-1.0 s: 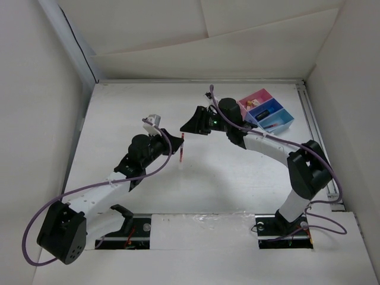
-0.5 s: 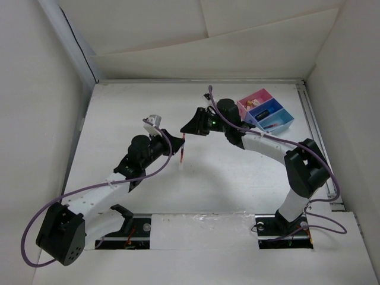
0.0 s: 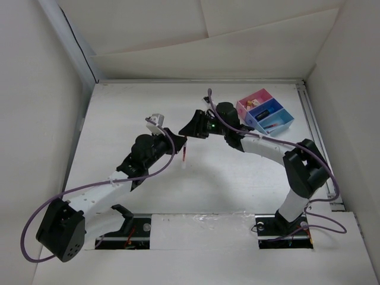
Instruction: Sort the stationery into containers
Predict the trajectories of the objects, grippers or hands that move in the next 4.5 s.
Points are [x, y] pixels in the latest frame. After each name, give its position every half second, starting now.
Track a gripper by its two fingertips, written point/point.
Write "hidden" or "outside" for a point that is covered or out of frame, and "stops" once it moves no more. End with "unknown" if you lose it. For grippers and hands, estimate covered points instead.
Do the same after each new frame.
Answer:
red pen: [185, 152] [185, 150] [187, 145] [192, 140] [200, 134] [263, 114] [280, 116] [273, 121] [272, 125] [272, 125]
left gripper: [187, 138]/[185, 142] [187, 137]/[185, 141] [187, 136]/[181, 136] [188, 134]/[174, 127] [191, 132]/[171, 121] [188, 136]/[168, 126] [186, 140]/[166, 130] [184, 142]/[164, 132] stops
right gripper: [179, 132]/[183, 136] [180, 130]/[184, 134] [184, 127]/[187, 131] [190, 123]/[194, 126] [199, 118]/[202, 121] [273, 105]/[274, 108] [292, 107]/[293, 111] [281, 110]/[284, 115] [271, 101]/[279, 115] [214, 135]/[231, 146]

